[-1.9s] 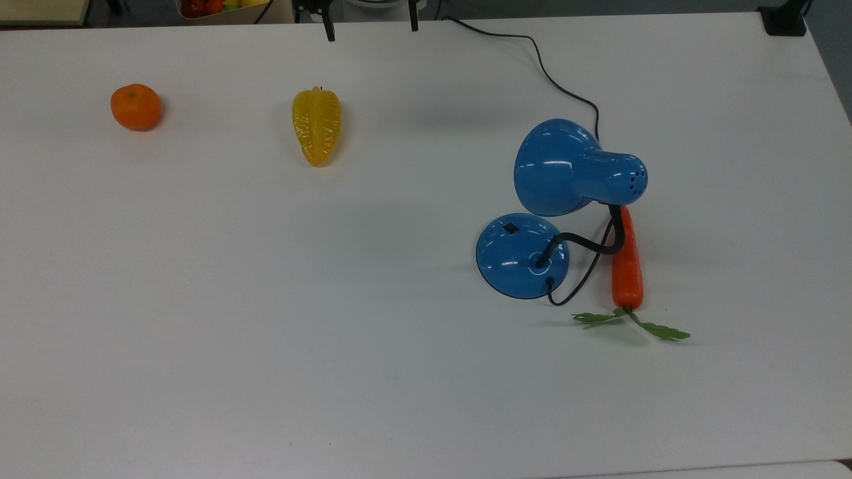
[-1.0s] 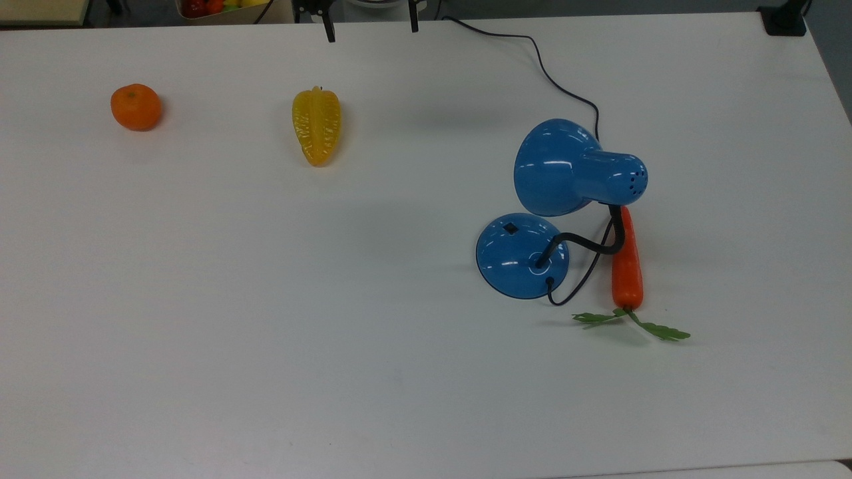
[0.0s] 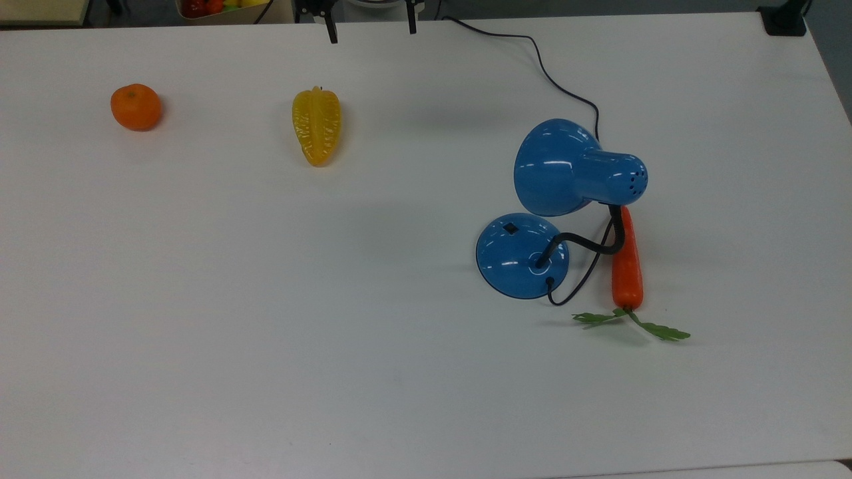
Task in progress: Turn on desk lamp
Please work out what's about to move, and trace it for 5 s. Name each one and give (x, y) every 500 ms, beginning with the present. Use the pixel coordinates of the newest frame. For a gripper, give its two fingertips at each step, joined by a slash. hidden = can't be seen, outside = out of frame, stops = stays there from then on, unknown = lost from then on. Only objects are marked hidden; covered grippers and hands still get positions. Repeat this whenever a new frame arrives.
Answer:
gripper: (340, 38)/(410, 31) (362, 44)/(390, 41) (374, 48)/(379, 47) (389, 59)/(390, 59) (416, 91)/(417, 91) (432, 135)/(432, 135) (456, 173)/(456, 172) (484, 201)/(484, 201) (496, 220)/(497, 220) (506, 226)/(506, 226) (511, 229)/(511, 228)

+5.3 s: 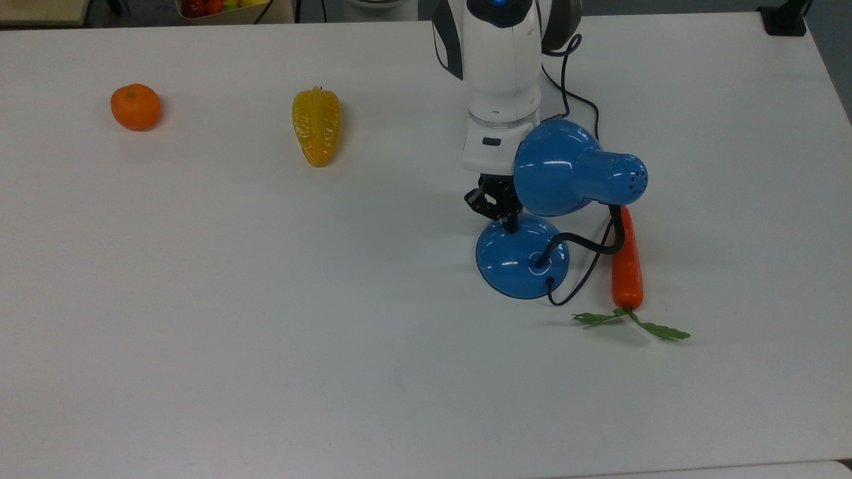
gripper: (511, 231)/(512, 230) (511, 231)/(512, 231) (512, 232)/(512, 232) (512, 232)/(513, 232) (512, 233)/(513, 232) (513, 233)/(513, 232) (514, 236)/(515, 236) (505, 225)/(505, 225) (478, 158)/(478, 158) (453, 65)/(462, 62) (408, 11)/(473, 2)

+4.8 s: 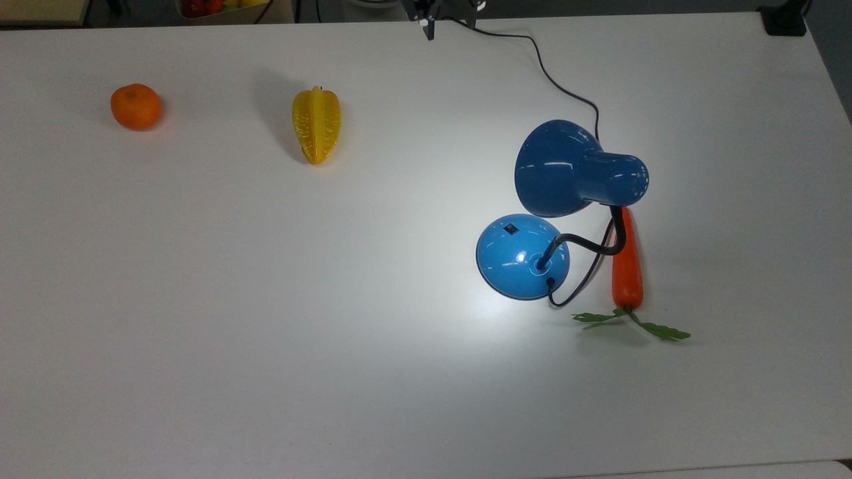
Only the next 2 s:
gripper: (433, 37)/(468, 28) (387, 0)/outside (350, 7)/(424, 2) (340, 32)/(414, 23) (342, 34)/(415, 25)

